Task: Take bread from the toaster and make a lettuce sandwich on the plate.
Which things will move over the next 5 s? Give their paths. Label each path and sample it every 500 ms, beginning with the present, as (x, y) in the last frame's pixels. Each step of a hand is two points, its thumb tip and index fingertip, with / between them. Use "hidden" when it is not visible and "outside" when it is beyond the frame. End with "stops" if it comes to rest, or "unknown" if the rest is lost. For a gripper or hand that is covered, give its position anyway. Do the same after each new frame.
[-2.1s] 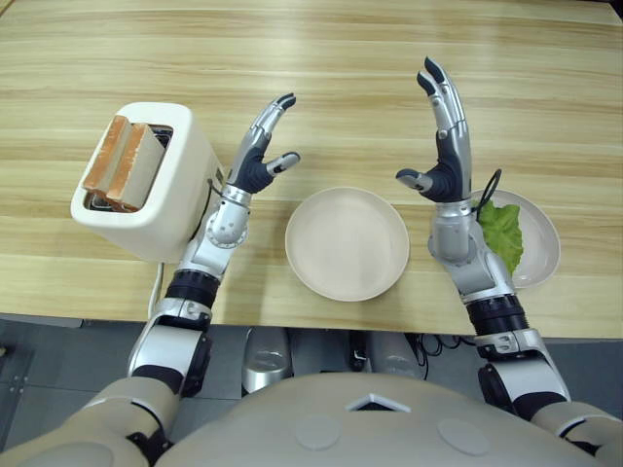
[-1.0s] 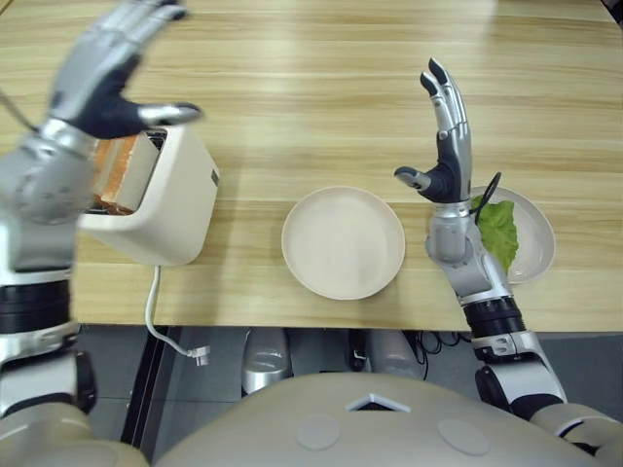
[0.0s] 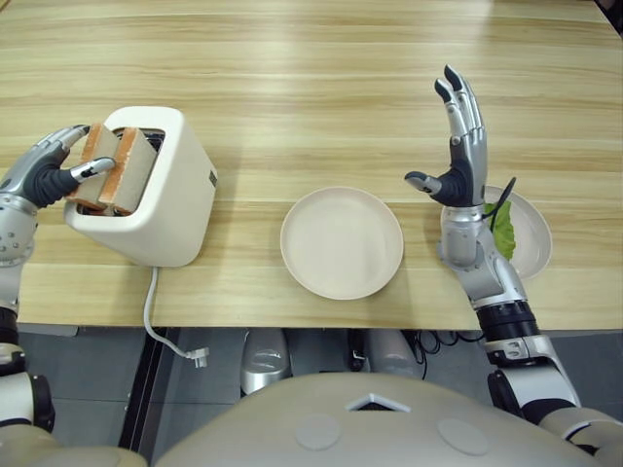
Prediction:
white bread slice: (100, 168) (96, 172) (102, 160) (169, 148) (252, 138) (303, 175) (333, 242) stops
green lettuce leaf: (491, 232) (490, 232) (493, 232) (494, 233) (495, 233) (495, 233) (495, 233) (496, 233) (501, 231) (508, 226) (490, 212)
glossy grey-beige plate: (496, 233) (495, 233) (498, 236) (500, 236) (502, 236) (502, 236) (502, 236) (502, 236) (507, 235) (516, 233) (521, 232)
left robot hand: (113, 162)/(88, 129) (102, 166)/(87, 143) (108, 151)/(96, 130) (169, 134)/(162, 112) (242, 117)/(242, 95) (297, 152)/(299, 132) (341, 220)/(343, 206) (344, 221)/(348, 208) (347, 213)/(351, 198) (351, 200)/(352, 181) (342, 173)/(345, 150)
right robot hand: (407, 177)/(436, 82) (407, 178)/(436, 83) (405, 179)/(433, 84) (435, 170)/(461, 75) (473, 158)/(498, 62) (491, 191)/(508, 112) (494, 254)/(502, 202) (481, 253)/(490, 202) (484, 244)/(490, 202) (498, 229)/(500, 204) (487, 209)/(485, 194)

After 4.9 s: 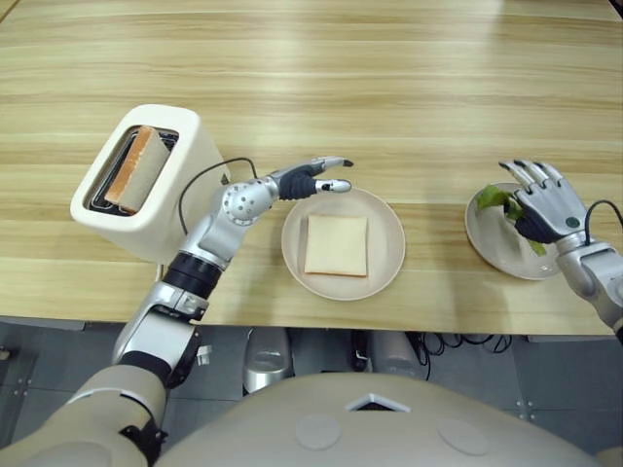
white bread slice: (138, 172) (139, 169) (137, 170) (131, 173) (131, 173) (133, 172) (130, 169) (127, 153) (126, 101) (251, 133) (331, 226)
green lettuce leaf: (512, 216) (400, 196) (334, 243) (336, 245) (337, 245) (338, 245) (339, 245) (340, 245) stops
left robot hand: (349, 186)/(351, 163) (314, 123)/(318, 94) (229, 10)/(224, 0) (179, 101)/(179, 63) (151, 163)/(126, 128) (145, 164)/(112, 130) (142, 158)/(122, 133) (143, 134)/(129, 109) (138, 56)/(130, 39) (248, 92)/(248, 72) (342, 191)/(345, 177)
right robot hand: (508, 212)/(508, 197) (401, 197)/(393, 179) (331, 248)/(320, 235) (340, 262)/(317, 220) (356, 244)/(339, 175) (391, 209)/(378, 129) (409, 196)/(403, 117) (411, 191)/(406, 114) (407, 183)/(405, 105) (409, 177)/(409, 99) (419, 175)/(417, 95)

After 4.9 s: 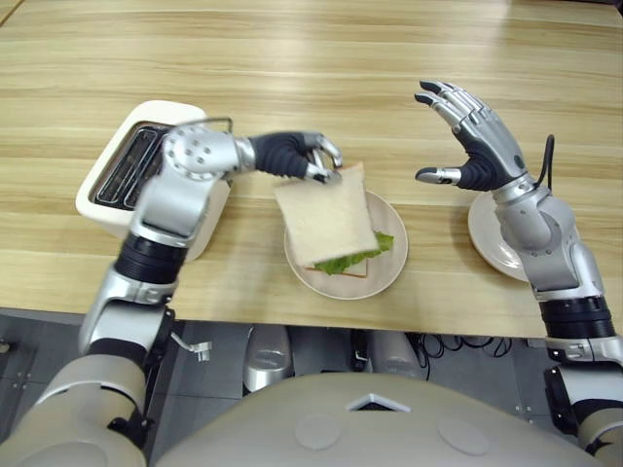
white bread slice: (338, 244) (338, 244) (340, 243) (342, 239) (342, 227) (341, 220) (341, 218) (341, 217) (341, 218) (341, 219) (339, 213)
white bread slice: (326, 216) (343, 250) (344, 246) (345, 240) (345, 228) (345, 222) (345, 221) (347, 221) (352, 218) (356, 216) (353, 210)
green lettuce leaf: (344, 245) (346, 245) (348, 241) (348, 235) (348, 221) (346, 212) (344, 209) (343, 207) (343, 208) (342, 209) (341, 204)
beige round plate: (347, 243) (347, 243) (350, 243) (352, 242) (352, 230) (352, 224) (351, 223) (350, 223) (350, 223) (350, 223) (346, 216)
left robot hand: (335, 178)/(339, 163) (357, 221)/(359, 209) (354, 218)/(354, 205) (351, 211)/(352, 199) (349, 201)/(347, 189) (347, 185)/(343, 170) (345, 163)/(341, 143) (336, 126)/(334, 93) (312, 207)/(318, 185) (296, 305)/(307, 302) (304, 293)/(313, 290)
right robot hand: (417, 175)/(416, 96) (423, 191)/(409, 106) (412, 293)/(347, 211) (392, 330)/(337, 273) (382, 312)/(345, 259) (374, 297)/(346, 247) (367, 286)/(340, 235) (360, 275)/(335, 224) (384, 272)/(367, 241) (407, 289)/(396, 276) (387, 288)/(377, 275)

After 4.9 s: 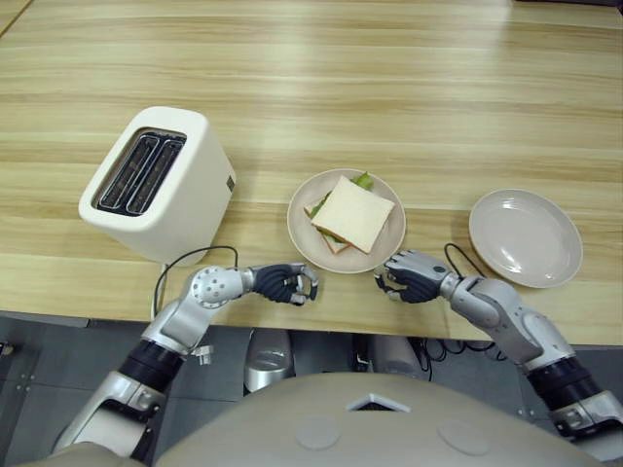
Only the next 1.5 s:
white bread slice: (339, 218) (339, 184) (341, 152) (346, 137)
white bread slice: (353, 215) (351, 179) (350, 145) (355, 131)
green lettuce leaf: (341, 208) (342, 176) (343, 145) (347, 131)
beige round plate: (347, 221) (346, 185) (346, 152) (350, 137)
left robot hand: (303, 300)/(312, 297) (311, 249)/(317, 245) (314, 211)/(318, 206) (268, 142)/(275, 99)
right robot hand: (389, 294)/(379, 281) (372, 250)/(364, 239) (367, 206)/(361, 196) (407, 166)/(400, 114)

